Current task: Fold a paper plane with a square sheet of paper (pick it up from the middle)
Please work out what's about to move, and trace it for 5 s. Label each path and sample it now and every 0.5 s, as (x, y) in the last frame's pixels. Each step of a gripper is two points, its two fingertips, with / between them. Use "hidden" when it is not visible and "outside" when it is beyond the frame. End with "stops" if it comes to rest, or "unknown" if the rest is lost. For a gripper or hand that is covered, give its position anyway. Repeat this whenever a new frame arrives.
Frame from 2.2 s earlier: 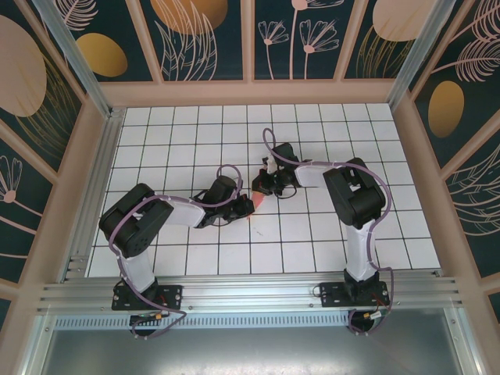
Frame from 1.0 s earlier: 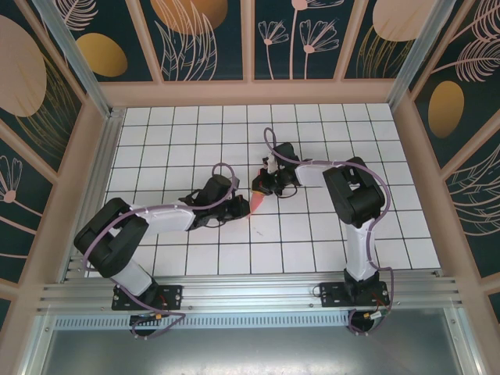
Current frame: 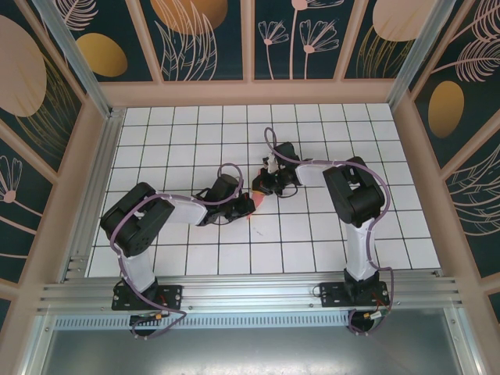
robot's left gripper: (254, 208)/(254, 208) (254, 208)/(254, 208) (254, 208)/(254, 208) (254, 208)/(254, 208) (254, 208)/(254, 208) (254, 208)/(254, 208) (248, 188)/(251, 187) (256, 195)/(257, 195) (259, 198)/(260, 198) stops
robot's right gripper: (252, 190)/(252, 190) (252, 191)/(252, 191) (250, 190)/(250, 190) (250, 198)/(250, 198) (251, 195)/(251, 195) (252, 191)/(252, 191) (254, 187)/(254, 187) (254, 187)/(254, 187) (254, 187)/(254, 187) (256, 185)/(256, 185) (256, 178)/(256, 178)

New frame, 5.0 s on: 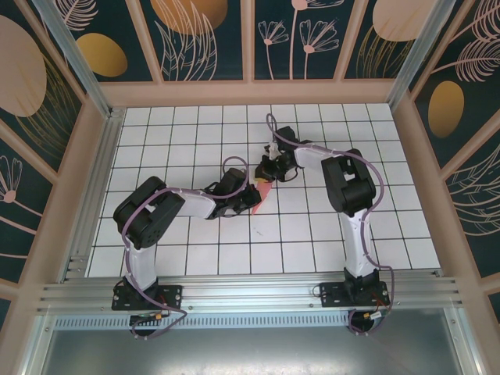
robot's left gripper: (259, 199)/(259, 199) (259, 199)/(259, 199) (259, 199)/(259, 199) (259, 199)/(259, 199) (259, 199)/(259, 199) (259, 199)/(261, 198) (252, 186)/(267, 186) (256, 188)/(267, 191) (258, 189)/(260, 190) (245, 190)/(245, 190) (247, 195)/(247, 195)
robot's right gripper: (256, 178)/(256, 178) (264, 156)/(264, 156) (256, 178)/(256, 178) (257, 174)/(257, 174) (262, 163)/(263, 163) (274, 150)/(278, 152) (287, 163)/(307, 174) (296, 164)/(315, 178) (296, 163)/(314, 176) (276, 176)/(290, 183) (258, 191)/(272, 195)

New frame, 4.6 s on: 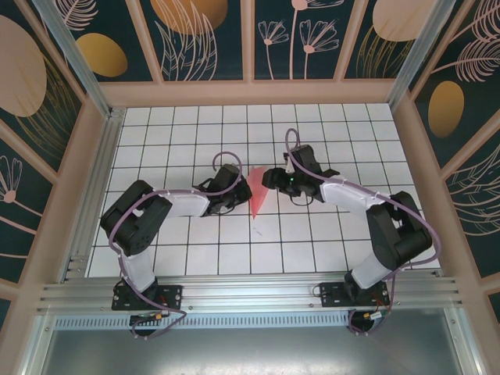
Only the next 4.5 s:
red folded paper plane: (258, 189) (256, 191) (254, 192) (254, 190) (270, 158) (272, 153) stops
robot's left gripper: (248, 192)/(248, 192) (247, 195)/(247, 195) (245, 197)/(245, 197) (242, 198)/(245, 194) (218, 183)/(227, 173) (199, 186)/(214, 174) (145, 171)/(169, 155) (120, 191)/(147, 178) (131, 175)/(159, 169) (128, 174)/(156, 167)
robot's right gripper: (265, 181)/(278, 186) (255, 193)/(270, 196) (254, 186)/(262, 187) (256, 186)/(256, 186) (273, 150)/(273, 150) (269, 144)/(280, 144) (317, 114)/(346, 123) (353, 172)/(379, 184) (346, 167)/(372, 175) (341, 166)/(367, 172)

